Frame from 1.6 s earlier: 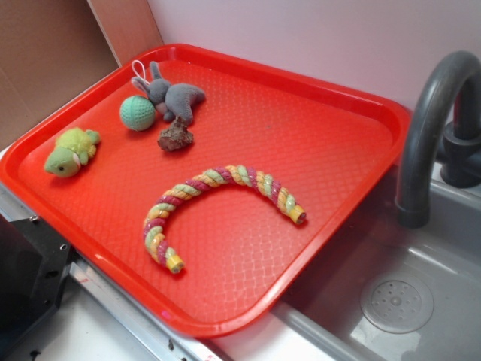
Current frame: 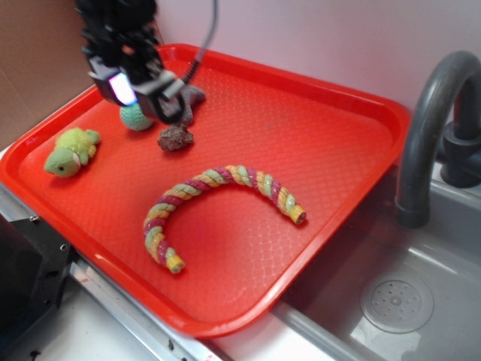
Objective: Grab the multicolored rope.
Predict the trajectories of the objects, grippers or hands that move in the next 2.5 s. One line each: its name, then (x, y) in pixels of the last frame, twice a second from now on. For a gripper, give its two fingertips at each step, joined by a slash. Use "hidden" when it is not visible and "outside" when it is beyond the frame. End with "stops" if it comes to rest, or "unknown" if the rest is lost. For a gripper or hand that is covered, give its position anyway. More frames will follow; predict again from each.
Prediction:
multicolored rope: (210, 203) (210, 203) (210, 203) (210, 199) (209, 191) (214, 186)
robot's right gripper: (134, 108)/(170, 119) (177, 144)/(209, 162) (188, 171)/(215, 194) (192, 169)/(220, 193) (202, 178)/(216, 193) (190, 140)/(201, 150)

